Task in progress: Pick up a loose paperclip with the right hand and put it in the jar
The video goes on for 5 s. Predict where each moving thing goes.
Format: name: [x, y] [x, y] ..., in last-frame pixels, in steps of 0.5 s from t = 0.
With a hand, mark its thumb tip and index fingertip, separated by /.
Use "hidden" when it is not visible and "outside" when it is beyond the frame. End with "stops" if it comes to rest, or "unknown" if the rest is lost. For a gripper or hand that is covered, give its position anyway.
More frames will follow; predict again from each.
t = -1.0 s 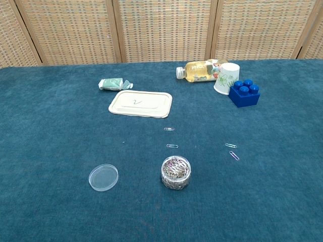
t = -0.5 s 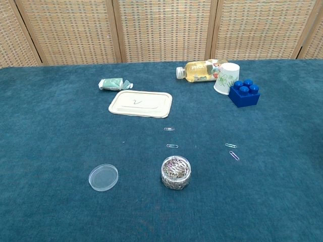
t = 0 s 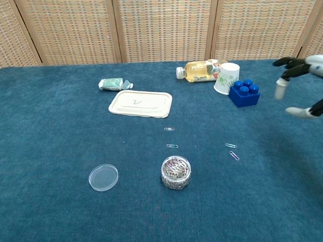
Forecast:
pale green paperclip: [231, 146] [231, 146] [231, 146] [231, 146] [230, 145] [238, 141] [226, 135] [193, 147] [176, 155] [170, 160] [173, 165]
five-fingered robot hand: [286, 110]/[278, 98] [239, 135]/[234, 130] [233, 144]/[229, 139] [229, 147]/[226, 143] [228, 149]/[225, 145] [233, 144]/[233, 142] [222, 138]/[221, 137] [189, 153]/[188, 151] [172, 160]/[170, 159] [168, 165]/[163, 160] [193, 156]/[170, 129]

